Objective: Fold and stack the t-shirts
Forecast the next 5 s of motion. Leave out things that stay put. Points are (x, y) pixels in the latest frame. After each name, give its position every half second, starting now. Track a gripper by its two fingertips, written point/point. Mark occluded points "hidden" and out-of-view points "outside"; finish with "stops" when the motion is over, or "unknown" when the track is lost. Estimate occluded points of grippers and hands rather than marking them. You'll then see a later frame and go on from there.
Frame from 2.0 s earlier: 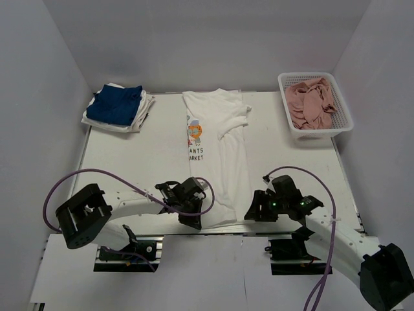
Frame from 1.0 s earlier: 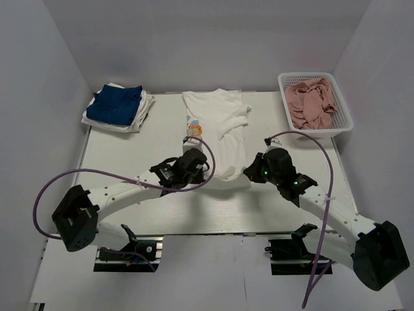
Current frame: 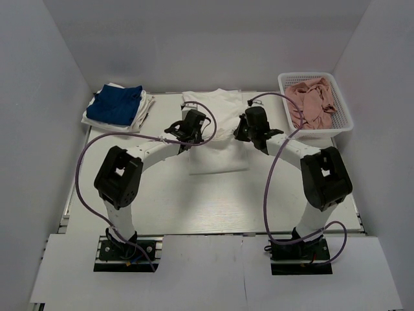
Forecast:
white printed t-shirt: (217, 132) (217, 132) (217, 132) (217, 132) (217, 132) (218, 140) (219, 149) (219, 153) (216, 148) stops
robot's left gripper: (195, 137)/(195, 137) (181, 136)/(200, 132) (175, 162)/(195, 158) (187, 172)/(198, 170) (193, 171)/(193, 171) (194, 186)/(194, 186) (197, 176)/(197, 176) (189, 142)/(189, 142) (184, 126)/(184, 126) (170, 125)/(188, 121) (179, 128)/(192, 126)
robot's right gripper: (236, 133)/(236, 133) (225, 127)/(241, 130) (231, 151)/(248, 154) (239, 164)/(255, 168) (244, 167)/(244, 167) (248, 179)/(248, 179) (253, 166)/(253, 166) (248, 137)/(248, 137) (240, 122)/(240, 122) (231, 120)/(248, 124) (227, 125)/(243, 127)

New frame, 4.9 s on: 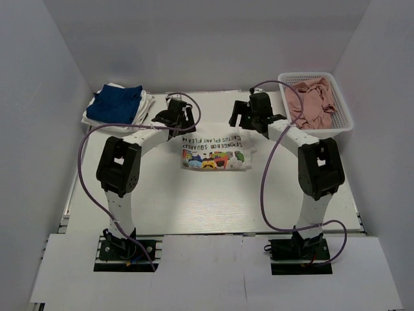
white printed t-shirt: (216, 146) (215, 146) (222, 141) (224, 145) (224, 145) (223, 145) (217, 144) (217, 146) stops
robot's left gripper: (175, 131)/(191, 128) (187, 127)/(187, 127) (190, 122)/(190, 122) (197, 123)/(198, 123) (183, 124)/(200, 121) (182, 137)/(199, 133) (185, 141)/(201, 138) (184, 141)/(198, 138) stops
robot's right gripper: (230, 122)/(247, 124) (231, 130)/(231, 130) (238, 124)/(238, 124) (243, 128)/(254, 130) (238, 130)/(256, 131) (242, 149)/(246, 150) (235, 143)/(236, 144) (236, 146)/(236, 146) (237, 149)/(244, 152) (242, 145)/(257, 149) (234, 150)/(247, 154)

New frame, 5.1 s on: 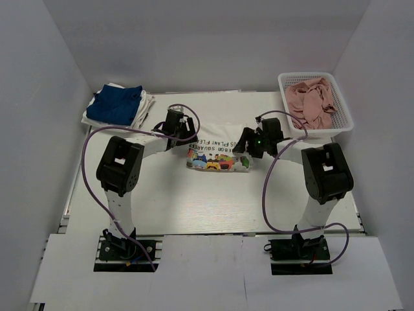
white printed t-shirt: (220, 147) (217, 148) (217, 148) (217, 146) (217, 146) (218, 146) (220, 147) (210, 142) (183, 126) (159, 119) (143, 110)
robot's left gripper: (182, 142)/(197, 138) (182, 142)/(196, 139) (184, 144)/(194, 141) (187, 145)/(193, 143) (188, 145)/(193, 143) (190, 145)/(195, 144) (196, 146)/(196, 146) (190, 137)/(190, 137) (168, 114)/(168, 114) (140, 100)/(140, 100) (132, 87)/(132, 87)
robot's right gripper: (234, 150)/(244, 154) (235, 154)/(236, 154) (236, 153)/(237, 154) (233, 143)/(246, 147) (234, 138)/(247, 140) (231, 146)/(243, 149) (236, 147)/(249, 149) (247, 146)/(263, 146) (250, 150)/(266, 150) (252, 152)/(269, 152) (255, 153)/(272, 154)

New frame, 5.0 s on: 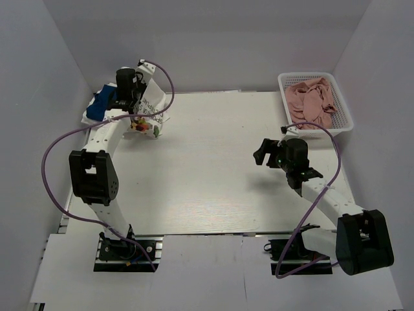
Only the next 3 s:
white printed t-shirt: (144, 110) (135, 103) (129, 98) (126, 103) (122, 101) stops
robot's left gripper: (132, 88)/(132, 88) (123, 80)/(123, 80) (103, 72)/(103, 72) (96, 94)/(96, 94) (86, 87)/(86, 87) (76, 89)/(97, 89) (114, 73)/(136, 72)

